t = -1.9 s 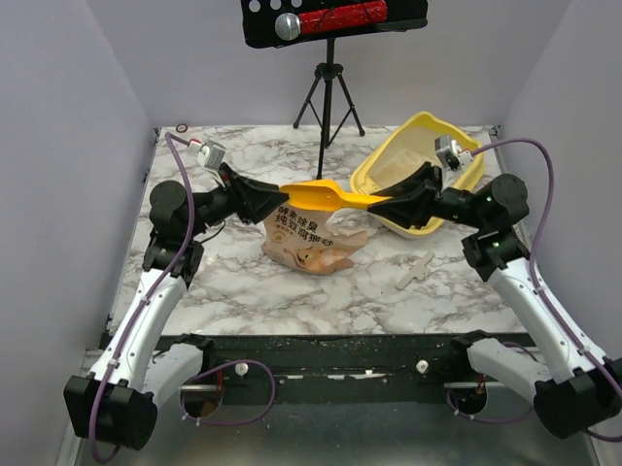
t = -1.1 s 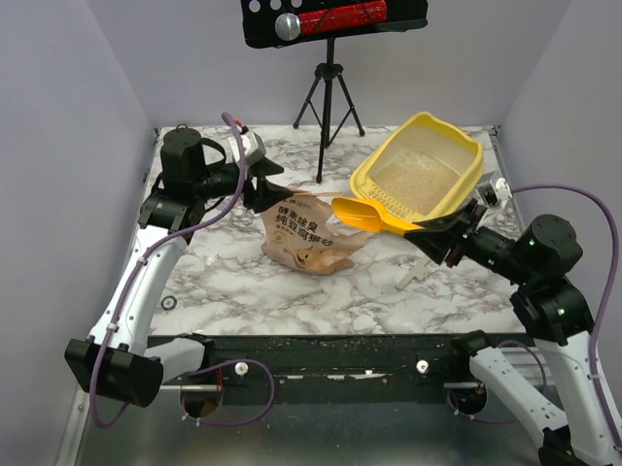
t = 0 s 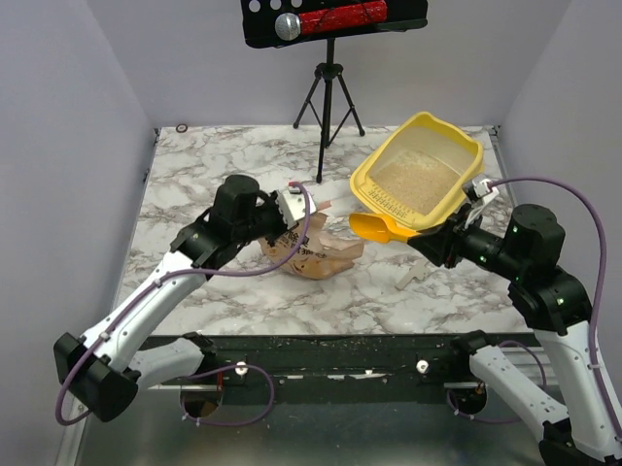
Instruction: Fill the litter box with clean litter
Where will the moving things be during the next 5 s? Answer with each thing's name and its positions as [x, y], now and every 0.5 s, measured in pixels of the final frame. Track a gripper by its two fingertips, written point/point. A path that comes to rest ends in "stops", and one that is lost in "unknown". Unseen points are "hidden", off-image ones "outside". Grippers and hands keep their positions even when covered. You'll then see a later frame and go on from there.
yellow scoop: [383, 229] [365, 240] [352, 241] [350, 233] [347, 235] [340, 239] [336, 240] [334, 239] [327, 242] [317, 251] [309, 252]
tan printed litter bag: [309, 247] [310, 251] [312, 255] [313, 256] [312, 256] [311, 256] [308, 256] [307, 256] [306, 256] [302, 259] [299, 259]
robot's left gripper: [299, 218]/[299, 218] [286, 232]/[286, 232] [286, 234]/[286, 234] [286, 239]/[286, 239] [286, 239]/[286, 239] [287, 239]/[287, 239] [284, 239]/[284, 239] [283, 243]/[283, 243] [283, 242]/[283, 242] [283, 241]/[283, 241] [277, 236]/[277, 236]
robot's right gripper: [409, 237]/[415, 233] [394, 243]/[399, 238] [375, 243]/[379, 237] [378, 229]/[383, 222] [370, 241]/[375, 234] [356, 243]/[361, 237] [355, 232]/[362, 229] [355, 229]/[363, 226] [339, 239]/[346, 237] [327, 250]/[332, 249] [321, 253]/[324, 253]

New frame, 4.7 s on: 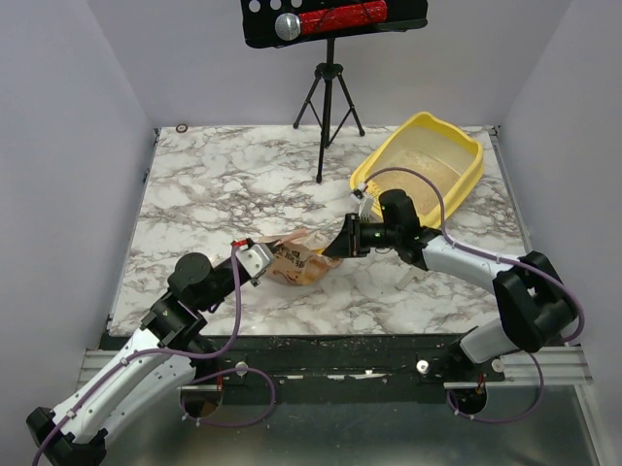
yellow scoop: [313, 255] [307, 250] [319, 250] [330, 253] [335, 253] [341, 251] [347, 246] [354, 242] [363, 230] [375, 207] [392, 189]
robot's right gripper: [323, 255]/[326, 255] [325, 251]/[327, 251] [340, 255]/[342, 255] [352, 260]/[353, 262] [360, 260]/[361, 263] [370, 262]/[371, 265] [379, 265]/[379, 268] [384, 266]/[384, 269] [391, 247]/[390, 250] [402, 225]/[400, 228] [411, 211]/[409, 214]

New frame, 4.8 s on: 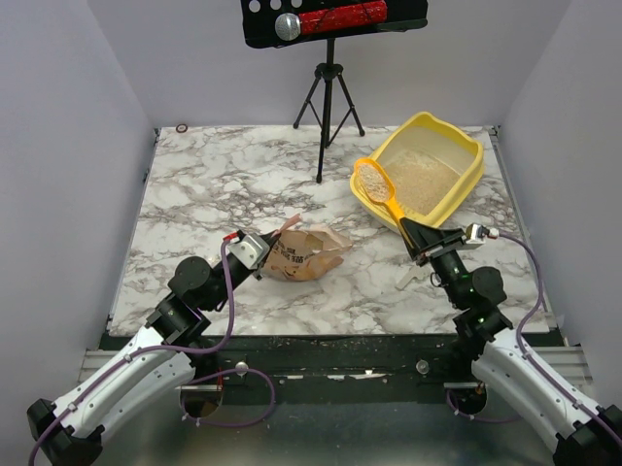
yellow scoop: [383, 193] [407, 183] [429, 173] [433, 166] [423, 163] [412, 175] [382, 201] [353, 227] [335, 239] [324, 244] [310, 255]
robot's right gripper: [404, 217]/[402, 220] [421, 206]/[421, 210] [431, 190]/[434, 195] [424, 179]/[431, 183] [427, 168]/[436, 169] [414, 177]/[422, 176] [379, 228]/[384, 223] [370, 236]/[375, 231] [350, 237]/[355, 233] [339, 238]/[345, 236] [321, 259]/[325, 259]

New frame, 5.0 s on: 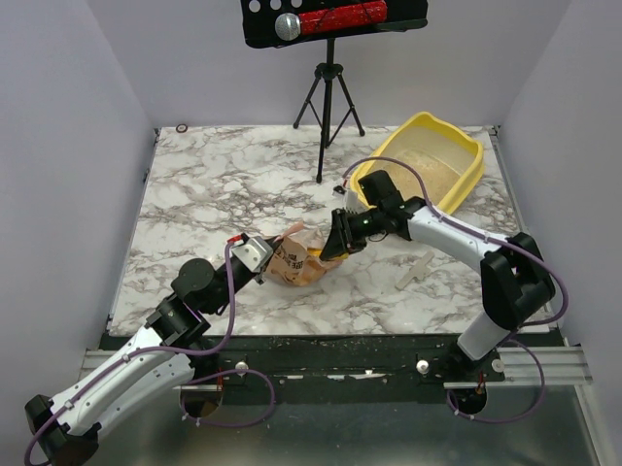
yellow scoop: [310, 255] [309, 257] [311, 258] [323, 257] [335, 258] [343, 257] [347, 256] [363, 228] [395, 193] [430, 169] [427, 159]
robot's right gripper: [321, 259]/[325, 259] [318, 264]/[320, 264] [327, 264]/[328, 263] [344, 265]/[345, 266] [357, 269]/[357, 271] [367, 274]/[367, 275] [374, 277]/[373, 279] [387, 251]/[386, 254] [405, 215]/[405, 219] [426, 186]/[430, 192] [421, 179]/[429, 182]

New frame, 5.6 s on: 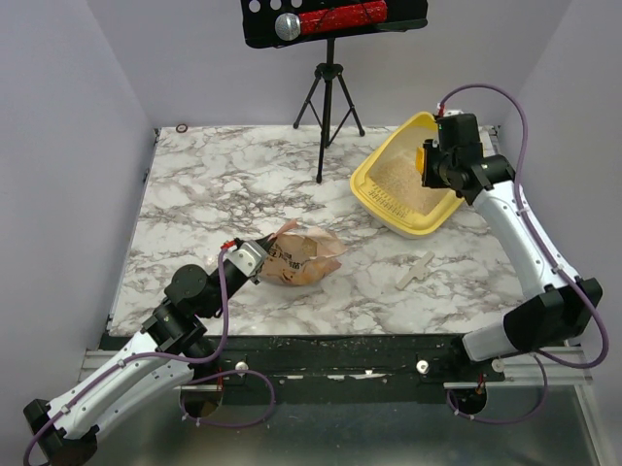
yellow scoop: [424, 160] [365, 201] [348, 225] [335, 245] [329, 254] [325, 254] [313, 257] [304, 259] [305, 258] [318, 265] [331, 275]
tan printed litter bag: [301, 256] [301, 256] [300, 257] [299, 258] [298, 259] [297, 261] [294, 263] [292, 263] [292, 265] [295, 269] [296, 273]
robot's left gripper: [275, 234]/[275, 234] [275, 234]/[275, 234] [275, 234]/[275, 234] [275, 234]/[275, 234] [276, 234]/[276, 234] [279, 239]/[279, 239] [282, 242]/[282, 242] [281, 242]/[281, 242] [282, 241]/[282, 241] [285, 245]/[285, 245] [291, 255]/[291, 255]
robot's right gripper: [425, 177]/[433, 177] [390, 218]/[396, 215] [374, 246]/[378, 242] [359, 251]/[364, 246] [355, 264]/[359, 259] [340, 261]/[346, 258] [321, 264]/[325, 266] [308, 261]/[310, 263] [316, 261]/[316, 262] [334, 274]/[334, 273] [348, 287]/[349, 287]

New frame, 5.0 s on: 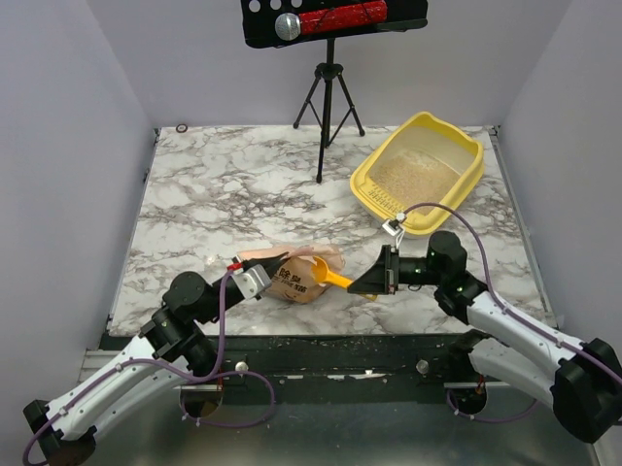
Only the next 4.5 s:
yellow scoop: [331, 275] [342, 278] [341, 276] [338, 271] [334, 263] [334, 259] [329, 260] [329, 263] [327, 260] [327, 259]
robot's left gripper: [291, 255]/[291, 255] [294, 256]/[294, 256] [295, 253]/[295, 253] [294, 251]/[294, 251] [289, 245]/[289, 245] [285, 245]/[285, 245] stops
robot's right gripper: [349, 288]/[349, 287] [362, 295]/[362, 296] [363, 294]/[364, 295] [353, 285]/[356, 284] [348, 269]/[353, 268] [355, 266]/[362, 264] [340, 269]/[346, 268] [344, 271]/[350, 270] [343, 266]/[353, 265] [341, 263]/[350, 263]

